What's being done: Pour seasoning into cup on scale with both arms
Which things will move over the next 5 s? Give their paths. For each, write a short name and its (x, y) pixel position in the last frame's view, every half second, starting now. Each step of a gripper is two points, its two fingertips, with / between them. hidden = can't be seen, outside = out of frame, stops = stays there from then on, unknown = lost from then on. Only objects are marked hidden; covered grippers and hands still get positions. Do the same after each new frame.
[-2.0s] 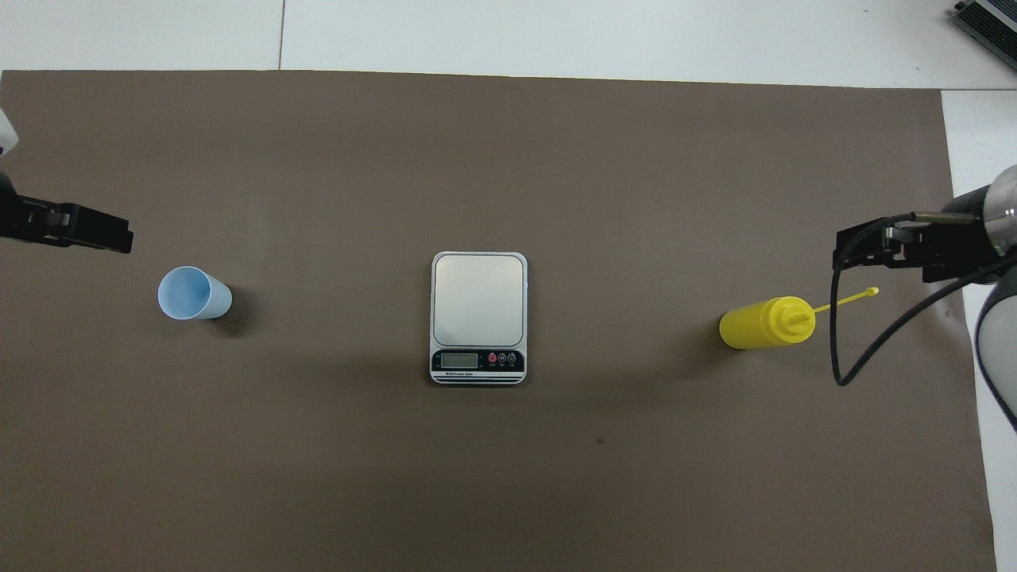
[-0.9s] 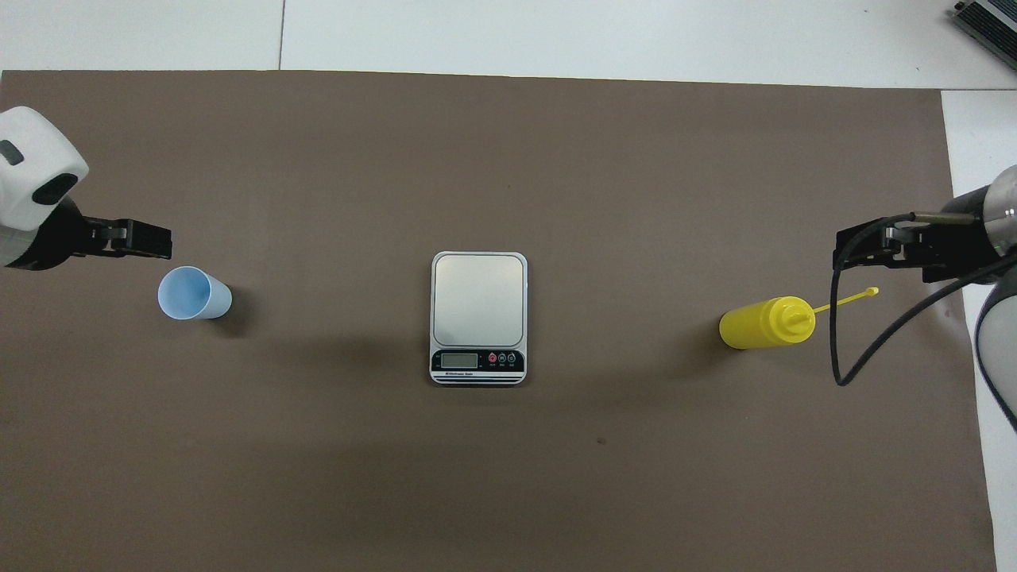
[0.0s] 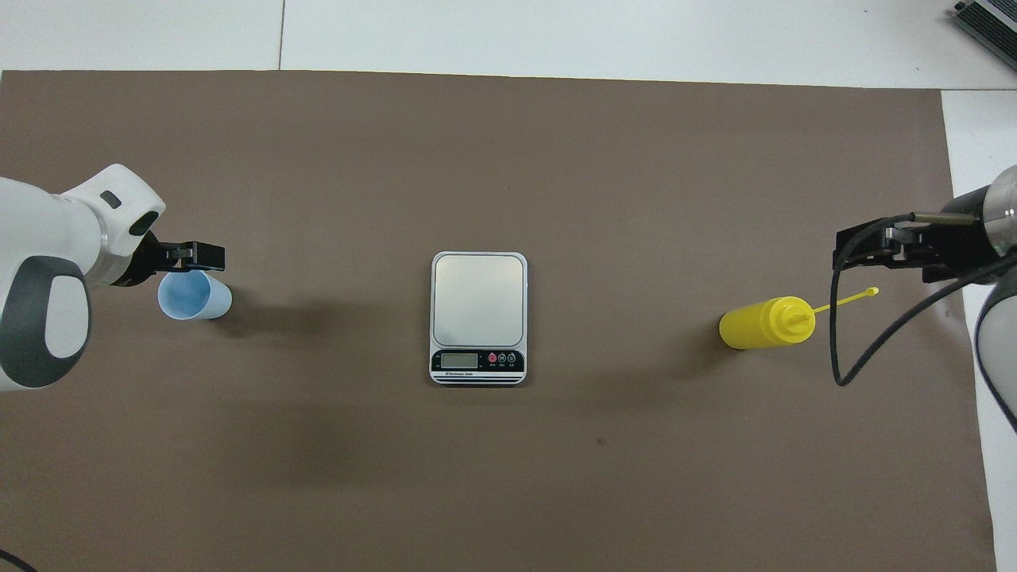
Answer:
light blue cup: (194, 294) (194, 294) (194, 294) (194, 293) (198, 288) (205, 283) (225, 273) (282, 262) (399, 275) hidden hidden
robot's left gripper: (222, 261)/(159, 266) (241, 270)/(182, 273) (254, 283)/(196, 285) (244, 284)/(211, 286) (228, 284)/(223, 285) (230, 277)/(227, 277) (287, 255)/(285, 255) (366, 249)/(364, 250) (433, 271)/(430, 272) (469, 269)/(466, 270) (484, 271)/(481, 271)

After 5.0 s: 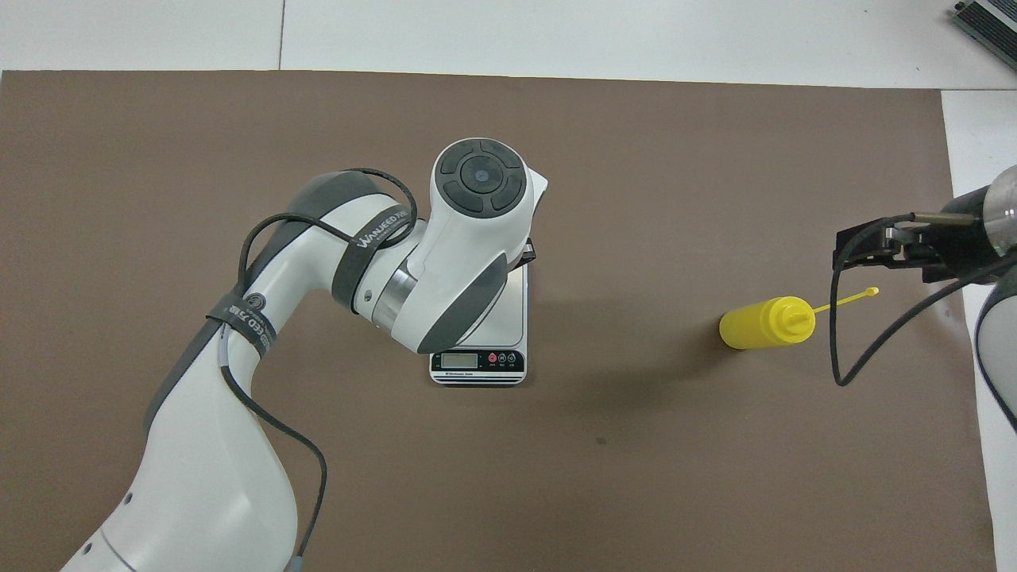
robot's left gripper: (485, 271)/(483, 272) (495, 274)/(493, 275) (498, 275)/(495, 276) (498, 276)/(493, 278) (507, 274)/(477, 282) (505, 259)/(472, 268) (445, 225)/(409, 235) (331, 197)/(290, 203) (221, 183)/(179, 185) (159, 180)/(115, 179) (163, 208)/(114, 207)
robot's right gripper: (925, 270)/(840, 259) (925, 270)/(840, 259) (925, 270)/(840, 259) (925, 270)/(840, 259) (925, 270)/(840, 259) (926, 270)/(841, 260) (927, 275)/(843, 269) (898, 276)/(828, 288) (879, 309)/(824, 335) (880, 327)/(830, 355) (876, 335)/(838, 370)

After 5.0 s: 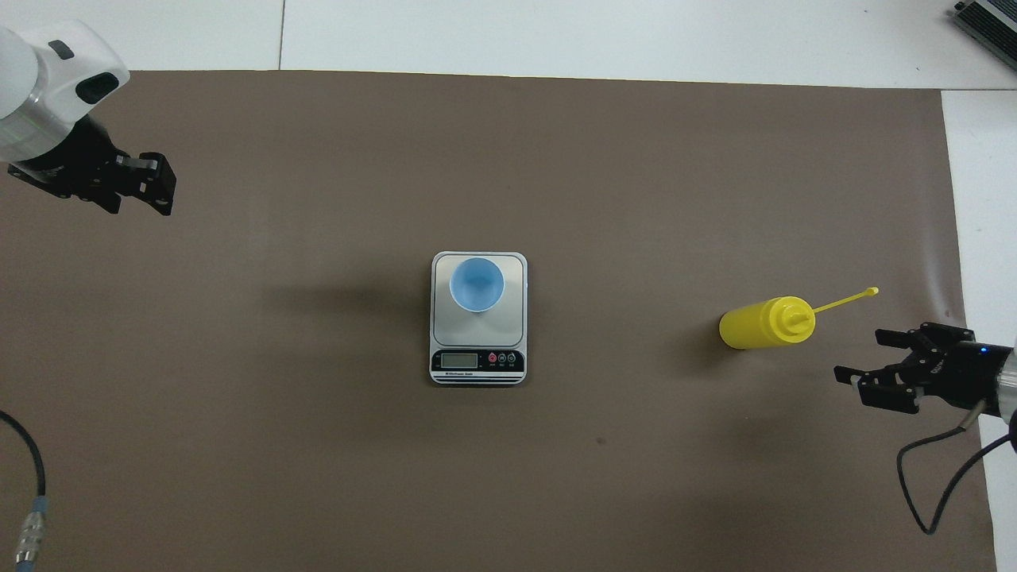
yellow squeeze bottle: (768, 323) (768, 323) (768, 323) (768, 323) (766, 323) (764, 324) (754, 322) (723, 304) (680, 293) (642, 288) (622, 289)
robot's left gripper: (164, 206)/(114, 204) (152, 246)/(99, 244) (140, 268)/(77, 267) (124, 269)/(49, 268) (128, 269)/(45, 271) stops
robot's right gripper: (878, 335)/(838, 369) (853, 324)/(823, 364) (823, 308)/(798, 356) (795, 307)/(772, 356) (758, 303)/(736, 350) (755, 302)/(735, 347) (744, 305)/(731, 334) (711, 290)/(698, 318) (667, 276)/(652, 305) (632, 274)/(617, 305) (622, 277)/(607, 307)

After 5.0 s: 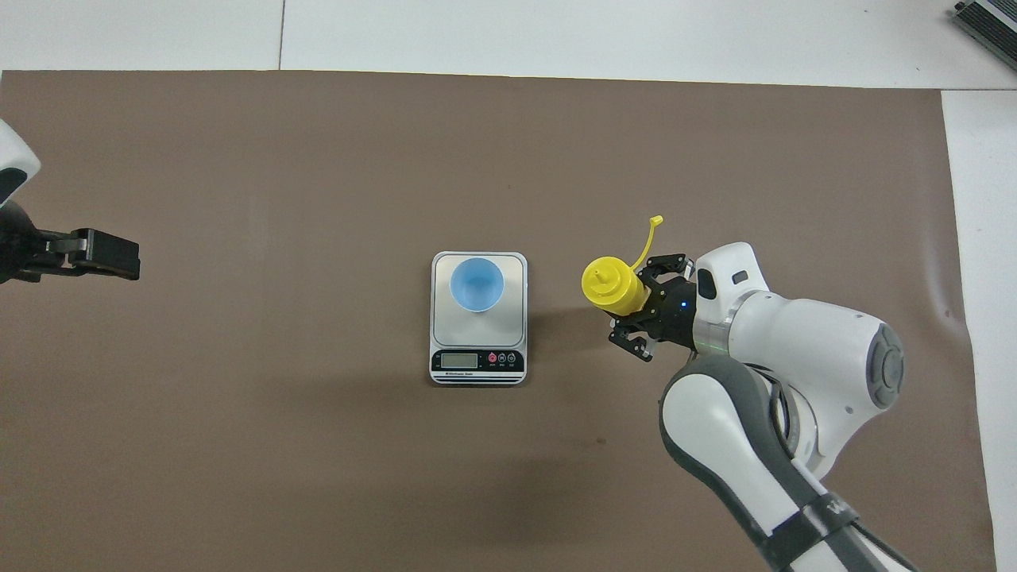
yellow squeeze bottle: (621, 289) (611, 289) (604, 286) (602, 278) (601, 270) (602, 261) (589, 261) (588, 261) (586, 261) stops
robot's right gripper: (622, 278)/(607, 308) (621, 276)/(605, 306) (623, 270)/(609, 302) (617, 258)/(609, 291) (617, 246)/(613, 279) (617, 234)/(616, 269) (597, 236)/(597, 269) (597, 234)/(597, 267) (597, 233)/(597, 267) (591, 233)/(593, 267) (589, 235)/(588, 268)

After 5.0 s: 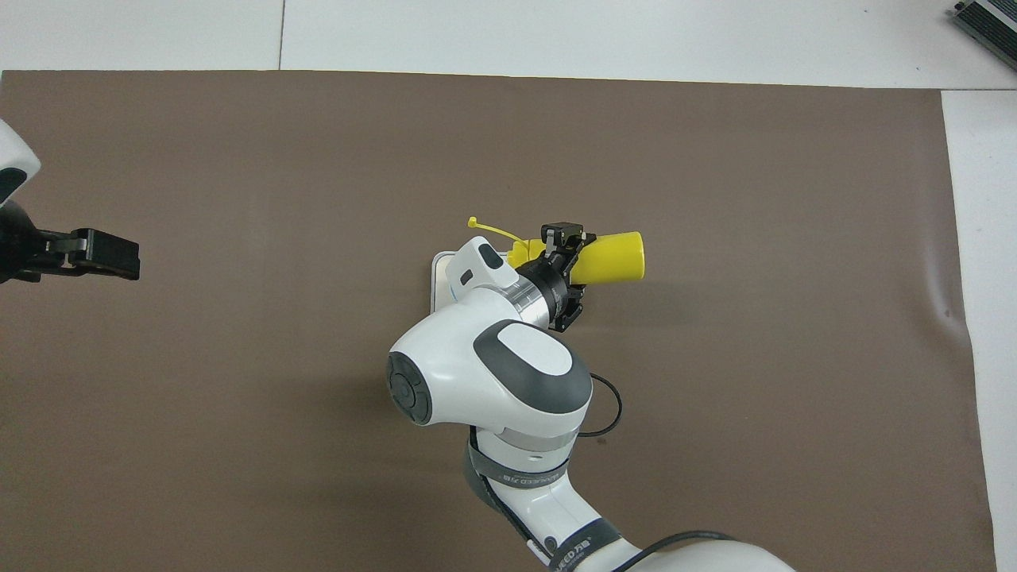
yellow squeeze bottle: (577, 262) (587, 263) (596, 261) (611, 255) (638, 246) (665, 237) (735, 253) (757, 269) stops
robot's right gripper: (589, 234)/(589, 267) (603, 234)/(595, 268) (607, 239)/(593, 270) (628, 234)/(612, 264) (646, 231)/(631, 261) (683, 229)/(669, 258) (725, 238)/(712, 267) (741, 254)/(730, 283) (750, 247)/(733, 291) (791, 250)/(771, 302) (836, 272)/(819, 324)

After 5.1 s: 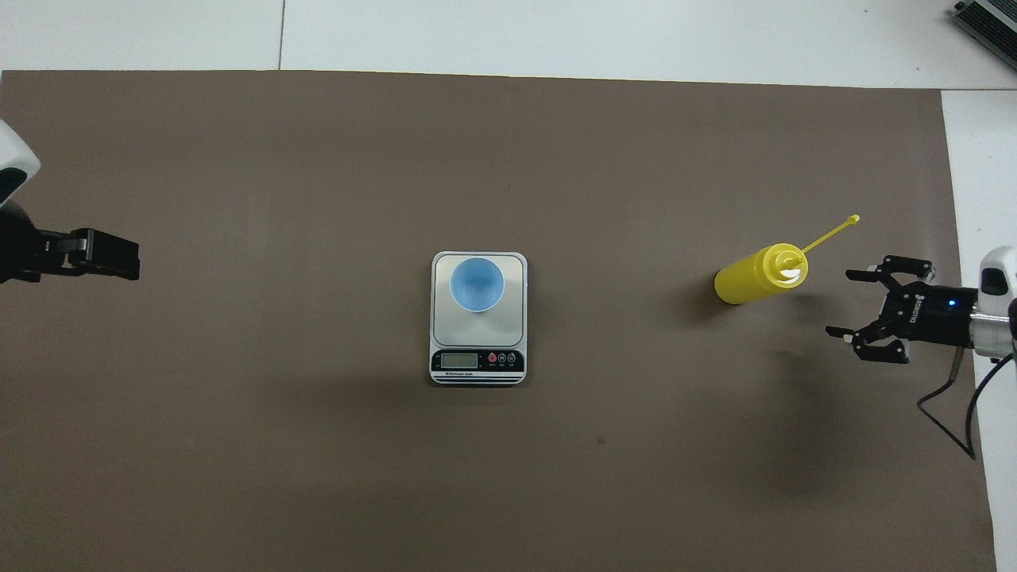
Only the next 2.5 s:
robot's right gripper: (847, 274)/(829, 326) (889, 274)/(859, 319) (910, 268)/(856, 296) (935, 268)/(859, 273) (973, 253)/(888, 245) (966, 254)/(880, 245)

